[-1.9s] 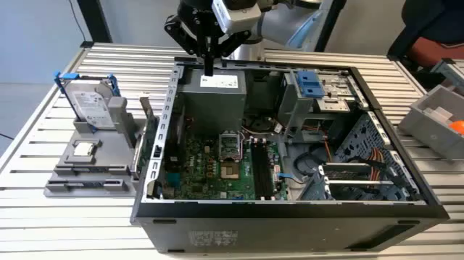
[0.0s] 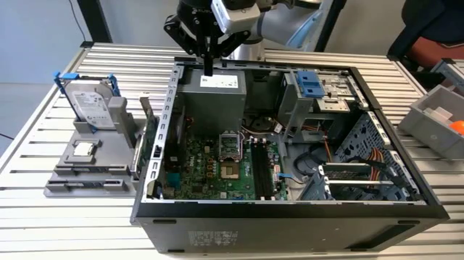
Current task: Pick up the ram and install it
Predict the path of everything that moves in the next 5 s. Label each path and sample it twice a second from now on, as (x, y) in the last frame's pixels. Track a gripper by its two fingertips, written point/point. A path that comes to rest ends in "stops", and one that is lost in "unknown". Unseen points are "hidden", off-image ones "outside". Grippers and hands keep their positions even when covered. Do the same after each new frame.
gripper: (210, 73)/(210, 73) (207, 73)/(207, 73) (204, 72)/(204, 72) (200, 72)/(200, 72) (195, 72)/(195, 72) (192, 72)/(192, 72) (190, 72)/(190, 72) (186, 72)/(186, 72) (181, 72)/(181, 72) (177, 72)/(177, 72) (172, 71)/(172, 71)

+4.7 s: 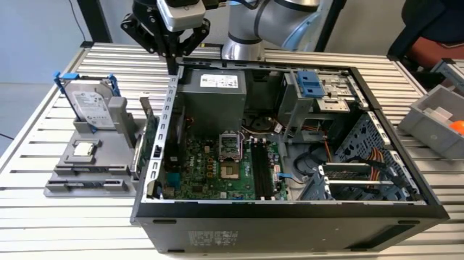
gripper: (175, 72)/(175, 72) (170, 71)/(170, 71) (165, 71)/(165, 71) (158, 71)/(158, 71) (152, 71)/(152, 71) (146, 71)/(146, 71) (140, 70)/(140, 70) (134, 70)/(134, 70) (129, 70)/(129, 70) (123, 70)/(123, 70) (117, 70)/(117, 70)

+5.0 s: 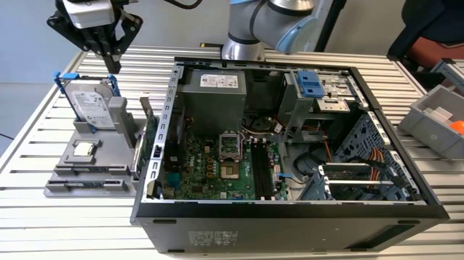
gripper: (117, 70)/(117, 70) (111, 69)/(111, 69) (105, 69)/(105, 69) (100, 69)/(100, 69) (95, 69)/(95, 69) (90, 69)/(90, 69) (85, 69)/(85, 69) (81, 69)/(81, 69) (76, 68)/(76, 68) (72, 68)/(72, 68) (68, 68)/(68, 68)

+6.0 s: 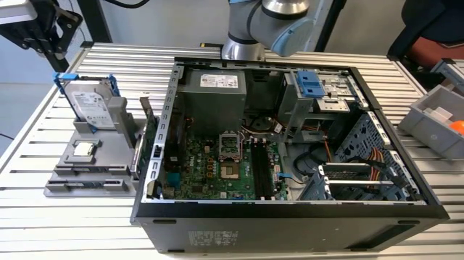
gripper: (63, 68)/(63, 68) (62, 68)/(62, 68) (59, 73)/(59, 73) (56, 77)/(56, 77) (54, 80)/(54, 80) (52, 84)/(52, 84) (47, 90)/(47, 90) (43, 96)/(43, 96) (40, 101)/(40, 101) (37, 105)/(37, 105) (35, 107)/(35, 107)

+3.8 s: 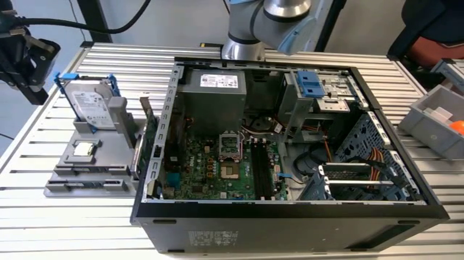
gripper: (41, 99)/(41, 99) (37, 104)/(37, 104) (36, 106)/(36, 106) stops

